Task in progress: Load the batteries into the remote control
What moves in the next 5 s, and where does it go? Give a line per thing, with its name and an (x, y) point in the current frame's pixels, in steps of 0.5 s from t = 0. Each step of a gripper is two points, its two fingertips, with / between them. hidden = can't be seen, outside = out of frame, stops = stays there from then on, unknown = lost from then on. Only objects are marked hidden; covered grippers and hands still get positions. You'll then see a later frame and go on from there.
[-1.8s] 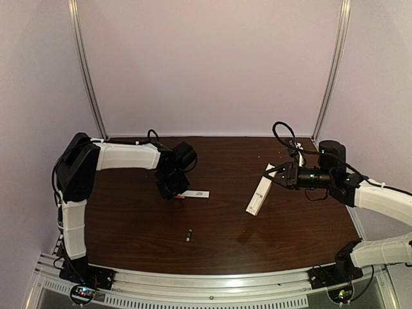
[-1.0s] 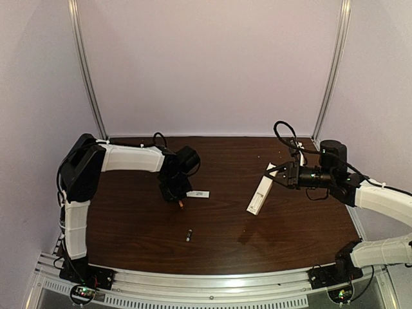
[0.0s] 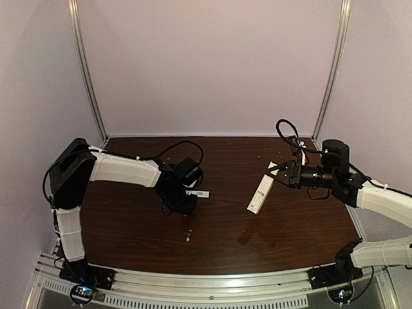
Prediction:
white remote control: (263, 188) (263, 188) (261, 191) (255, 194) (248, 193) (247, 192) (247, 191) (247, 191) stops
orange battery: (186, 212) (186, 211) (187, 187) (201, 166) (230, 191) (238, 193) (239, 194) (239, 195) stops
robot's left gripper: (186, 212)/(190, 213) (186, 213)/(188, 214) (184, 186)/(186, 187) (200, 165)/(202, 166) (230, 192)/(232, 194) (239, 192)/(240, 194) (238, 193)/(240, 195) (240, 197)/(242, 198) (237, 196)/(239, 198) (238, 195)/(241, 197) (238, 194)/(243, 197)
robot's right gripper: (266, 172)/(268, 173) (267, 172)/(268, 174) (266, 175)/(267, 177) (257, 180)/(259, 182) (251, 178)/(253, 181) (250, 175)/(252, 179) (250, 175)/(252, 178) (251, 175)/(253, 178) (252, 173)/(254, 176) stops

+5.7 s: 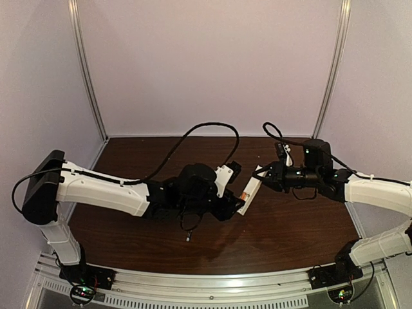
white remote control: (250, 191) (247, 194) (244, 199) (240, 204) (238, 207) (237, 207) (237, 209) (238, 212) (239, 213) (239, 213) (236, 211)
orange battery: (241, 199) (240, 203) (238, 211) (235, 217) (234, 220) (233, 221) (234, 223) (235, 226) (236, 227) (236, 227) hidden
robot's left gripper: (232, 194)/(243, 202) (231, 186)/(240, 199) (230, 201)/(230, 213) (232, 203)/(231, 214) (234, 207)/(233, 216) (234, 210)/(234, 216) (234, 213)/(233, 219) (233, 216)/(232, 219) (234, 220)/(233, 222) (233, 219)/(232, 223) (221, 217)/(220, 225)
robot's right gripper: (253, 175)/(255, 178) (251, 177)/(253, 179) (245, 181)/(246, 183) (238, 189)/(239, 190) (235, 190)/(237, 192) (235, 191)/(236, 193) (235, 193)/(236, 194) (235, 195)/(237, 196) (236, 198)/(238, 199) (236, 198)/(239, 199) (233, 194)/(235, 196)

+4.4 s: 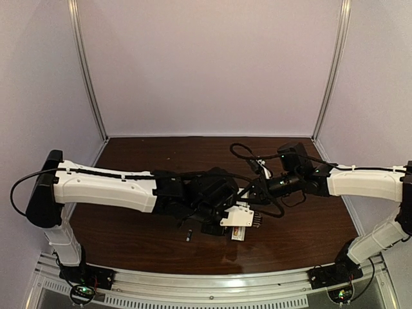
white remote control: (239, 214) (236, 211) (237, 206) (238, 201) (238, 198) (239, 197) (240, 196) (243, 198) (246, 204) (247, 210) (246, 214)
orange battery: (236, 227) hidden hidden (233, 215) (233, 213) (233, 212) (235, 210) (237, 212) (241, 217) (241, 222) (240, 225)
robot's left gripper: (234, 220)/(233, 223) (223, 221)/(222, 227) (203, 182)/(210, 214) (215, 181)/(228, 195) (226, 198)/(234, 205) (231, 203)/(235, 206) (230, 202)/(236, 207) (205, 188)/(217, 196) (181, 229)/(188, 233) (186, 235)/(192, 237) (187, 236)/(188, 237)
robot's right gripper: (236, 198)/(239, 200) (233, 194)/(235, 196) (234, 194)/(236, 195) (237, 182)/(238, 183) (238, 180)/(239, 181) (238, 179)/(239, 180) (239, 178)/(240, 179) (243, 180)/(244, 181) (246, 188)/(248, 189) (248, 195)/(250, 197) (247, 198)/(249, 200)

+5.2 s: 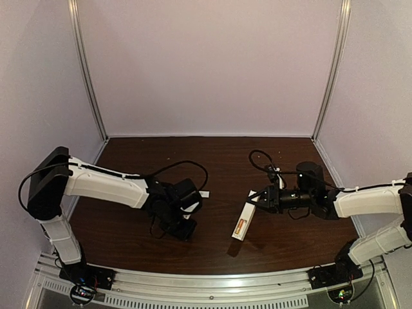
white remote control: (246, 216) (244, 214) (241, 215) (239, 217) (238, 218) (238, 219) (237, 217) (235, 217) (231, 222) (229, 227) (227, 232)
orange battery: (239, 227) (237, 224) (233, 224) (231, 226) (230, 228) (229, 228) (228, 227) (227, 227) (224, 231) (222, 235) (220, 239)
black battery: (189, 235) (215, 231) (228, 231) (230, 231) (231, 230) (231, 229) (230, 229) (229, 230) (226, 234) (225, 238) (223, 242)
robot's left gripper: (188, 237)/(189, 237) (218, 221)/(219, 221) (226, 234)/(227, 235) (227, 235)/(229, 235) (228, 235)/(230, 235) (229, 234)/(233, 235) (223, 218)/(233, 222) (200, 215)/(208, 226) (207, 217)/(208, 236) (215, 226)/(214, 242) (220, 238)/(217, 248)
robot's right gripper: (247, 200)/(249, 202) (247, 197)/(248, 200) (243, 199)/(245, 202) (241, 201)/(243, 204) (241, 203)/(243, 206) (241, 204)/(242, 207) (240, 202)/(241, 205) (240, 200)/(240, 203) (235, 208)/(235, 213) (234, 215)/(234, 220) (227, 215)/(227, 220)

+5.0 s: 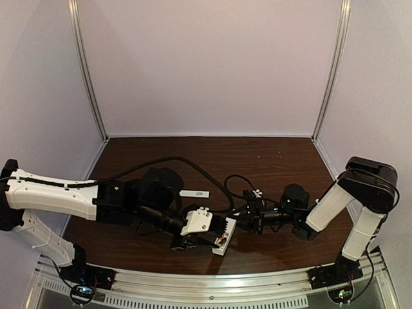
white remote control: (227, 232) (225, 232) (225, 232) (225, 233) (225, 234) (226, 233) (228, 232) (227, 230) (226, 219) (227, 214) (229, 210)
orange battery: (220, 239) hidden hidden hidden hidden hidden hidden hidden hidden (222, 227) (223, 223)
black battery: (223, 242) (222, 243) (221, 244) (221, 245) hidden hidden hidden hidden hidden (226, 229) (226, 225)
robot's left gripper: (220, 237)/(217, 247) (218, 243)/(216, 249) (221, 242)/(219, 248) (223, 247)/(222, 249) (222, 246)/(220, 250) (221, 248)/(220, 250) (221, 245)/(220, 249) (219, 245)/(218, 248) (211, 227)/(210, 239) (190, 183)/(205, 216) (211, 211)/(220, 226)
robot's right gripper: (227, 215)/(228, 220) (225, 215)/(225, 220) (225, 214)/(225, 219) (225, 216)/(225, 220) (225, 216)/(226, 220) (226, 217)/(227, 221) (227, 216)/(228, 219) (228, 215)/(230, 218) (227, 204)/(228, 207) (229, 196)/(229, 199) (230, 190)/(230, 192)

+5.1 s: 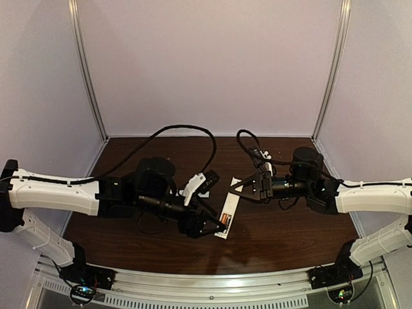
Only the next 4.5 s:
white remote control: (229, 209) (230, 208) (231, 206) (233, 203) (250, 195) (252, 201) (251, 201) (250, 200) (219, 210) (210, 225)
orange battery: (223, 222) (224, 222) (224, 220) (227, 217) (243, 208) (244, 212) (242, 212) (240, 209) (206, 215) hidden
black battery: (227, 224) (228, 223) (229, 222) (231, 218) (247, 209) (248, 214) (246, 213) (243, 211) (209, 217) hidden
robot's left gripper: (216, 215)/(224, 228) (223, 214)/(230, 221) (225, 216)/(229, 219) (218, 206)/(226, 215) (187, 181)/(198, 193) (226, 187)/(241, 203) (245, 190)/(259, 201) (250, 195)/(257, 200) (222, 205)/(226, 211) (214, 223)/(213, 231)
robot's right gripper: (230, 189)/(230, 191) (231, 189)/(231, 191) (231, 187)/(231, 188) (235, 183)/(236, 185) (254, 178)/(255, 179) (256, 186)/(257, 188) (254, 185)/(256, 188) (255, 184)/(257, 187) (264, 178)/(270, 186) (271, 181)/(277, 188)

